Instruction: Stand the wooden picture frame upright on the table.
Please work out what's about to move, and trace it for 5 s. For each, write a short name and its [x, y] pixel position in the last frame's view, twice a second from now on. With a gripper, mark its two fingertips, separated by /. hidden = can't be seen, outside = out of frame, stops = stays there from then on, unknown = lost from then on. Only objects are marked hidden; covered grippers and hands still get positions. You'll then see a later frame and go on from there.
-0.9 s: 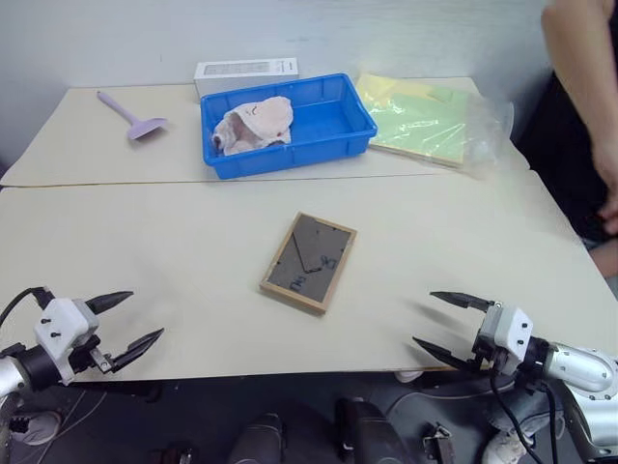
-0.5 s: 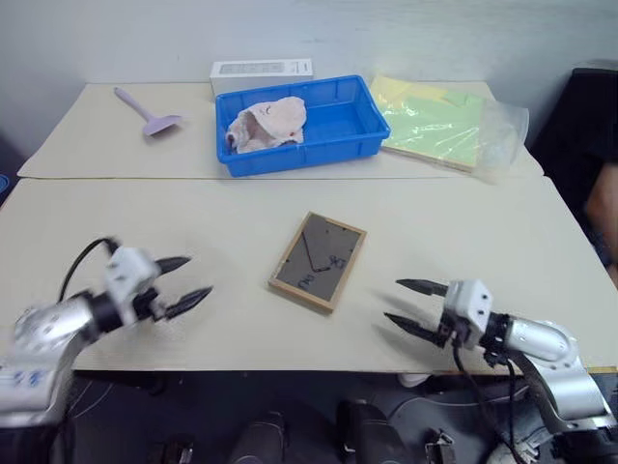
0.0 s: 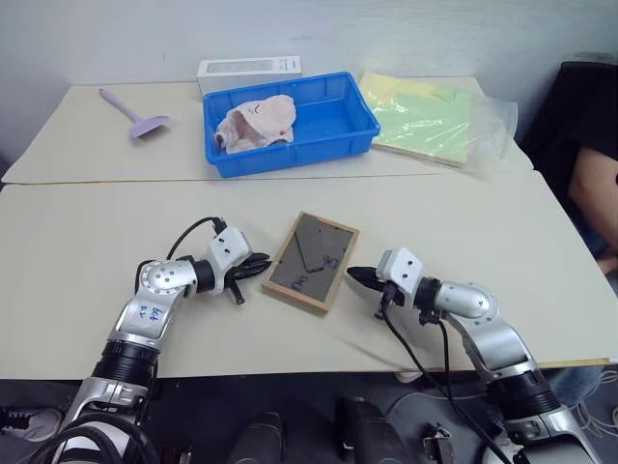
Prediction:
wooden picture frame: [311, 262] [312, 263] [313, 263] [313, 262] [315, 258] [314, 252] [311, 250] [288, 255] [283, 259] [287, 252] [291, 245]
left gripper: [269, 255]/[272, 261] [279, 262]/[278, 268] [289, 270]/[283, 274] [300, 274]/[292, 277] [310, 280]/[303, 284] [307, 286]/[301, 290] [304, 287]/[297, 291] [278, 287]/[271, 292] [259, 279]/[253, 286] [238, 261]/[231, 270] [217, 243]/[210, 255]
right gripper: [347, 269]/[347, 272] [348, 274]/[348, 276] [349, 278]/[349, 281] [348, 280]/[348, 283] [352, 282]/[351, 288] [326, 239]/[321, 271] [315, 244]/[311, 289] [361, 228]/[354, 276] [360, 220]/[354, 262] [342, 221]/[338, 254] [324, 221]/[322, 245]

